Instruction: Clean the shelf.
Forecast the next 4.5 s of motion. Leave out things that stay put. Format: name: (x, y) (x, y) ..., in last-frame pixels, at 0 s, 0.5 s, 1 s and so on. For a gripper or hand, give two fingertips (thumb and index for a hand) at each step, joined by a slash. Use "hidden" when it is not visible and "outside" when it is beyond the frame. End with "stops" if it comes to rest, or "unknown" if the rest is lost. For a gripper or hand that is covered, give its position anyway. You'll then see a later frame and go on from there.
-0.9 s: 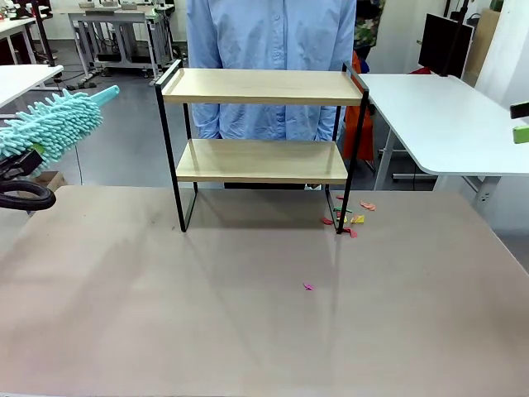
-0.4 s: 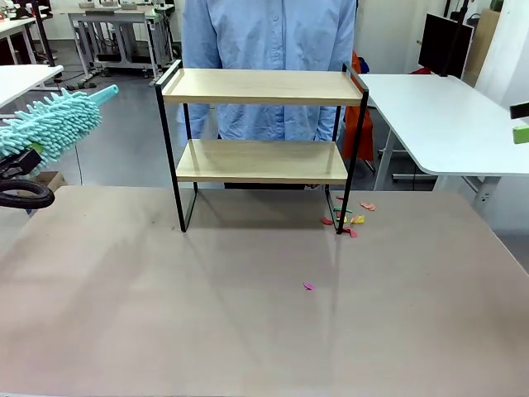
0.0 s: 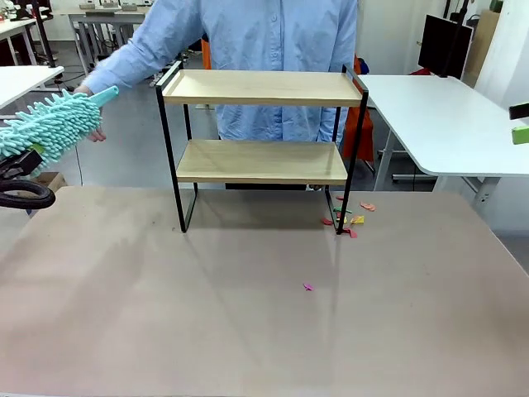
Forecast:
turquoise microfiber duster: (48, 131) (52, 128) (51, 129) (57, 131) (63, 132) (69, 131) (73, 130) (70, 149) hidden hidden
human hand: (69, 110)/(91, 139) (80, 89)/(97, 109) (80, 91)/(97, 111) (87, 91)/(104, 111) (93, 91)/(111, 112) (101, 90)/(118, 111) (105, 90)/(122, 112) (100, 114)/(106, 124) outside outside
robot's left gripper: (40, 144)/(34, 145) (40, 144)/(34, 144) (44, 145)/(29, 145) (37, 127)/(19, 130) outside outside outside stops

